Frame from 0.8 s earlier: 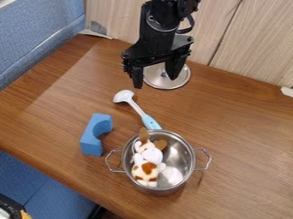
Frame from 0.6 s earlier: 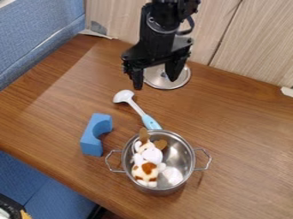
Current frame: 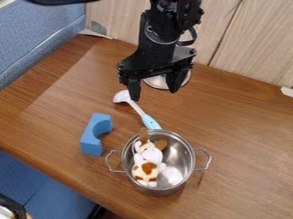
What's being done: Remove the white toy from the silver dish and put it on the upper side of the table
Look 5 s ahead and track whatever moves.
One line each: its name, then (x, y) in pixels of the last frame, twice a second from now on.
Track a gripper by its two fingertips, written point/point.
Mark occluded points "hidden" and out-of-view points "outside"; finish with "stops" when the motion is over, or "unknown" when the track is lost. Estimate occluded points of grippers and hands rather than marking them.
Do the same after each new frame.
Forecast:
white and brown plush cow: (148, 160) (148, 160) (149, 162) (153, 164) (158, 147) (179, 101) (218, 78) (236, 80) (233, 85) (234, 87) (233, 88)
black robot gripper: (135, 100)/(174, 92) (133, 132)/(175, 128) (134, 157)/(173, 157) (138, 168)/(167, 170) (145, 151)/(172, 150) (165, 107)/(193, 103) (205, 84)/(229, 80) (225, 86)/(246, 82) (221, 91)/(245, 87) (217, 92)/(248, 87) (208, 78)/(243, 72)

